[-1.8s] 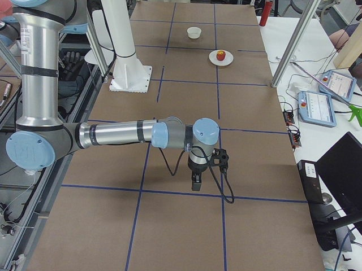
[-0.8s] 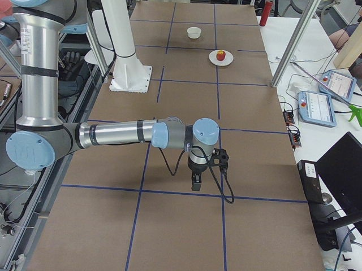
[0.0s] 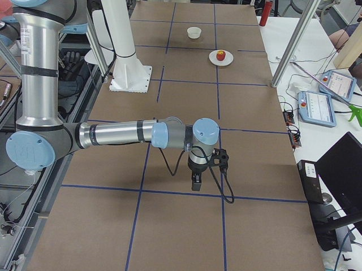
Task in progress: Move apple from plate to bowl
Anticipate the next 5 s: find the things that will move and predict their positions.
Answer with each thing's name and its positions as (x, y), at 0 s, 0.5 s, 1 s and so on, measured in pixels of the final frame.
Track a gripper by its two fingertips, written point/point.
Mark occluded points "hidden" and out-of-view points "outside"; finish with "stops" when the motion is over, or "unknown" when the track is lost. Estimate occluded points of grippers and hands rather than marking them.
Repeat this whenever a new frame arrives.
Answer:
right gripper: outside outside (209, 8)/(209, 5) (209, 24)/(209, 21) (210, 41)/(209, 38) (215, 50)/(214, 46) (218, 54)/(217, 50) (221, 56)/(219, 52) (223, 58)/(221, 54) (222, 59)/(221, 55) (220, 53)/(218, 48)

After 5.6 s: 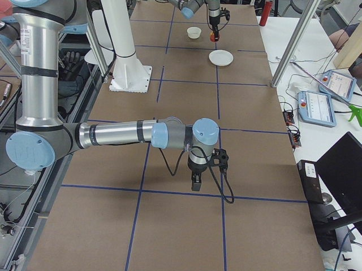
red-yellow apple: (214, 37) (204, 26) (201, 26) (198, 27) (196, 28) (197, 30) stops
right gripper: (217, 41)/(214, 36) (205, 30)/(204, 26) (202, 30)/(200, 26) (199, 31)/(198, 27) (197, 32)/(197, 28) (198, 32)/(198, 28) (201, 21)/(201, 18) (204, 11)/(204, 8) outside outside outside

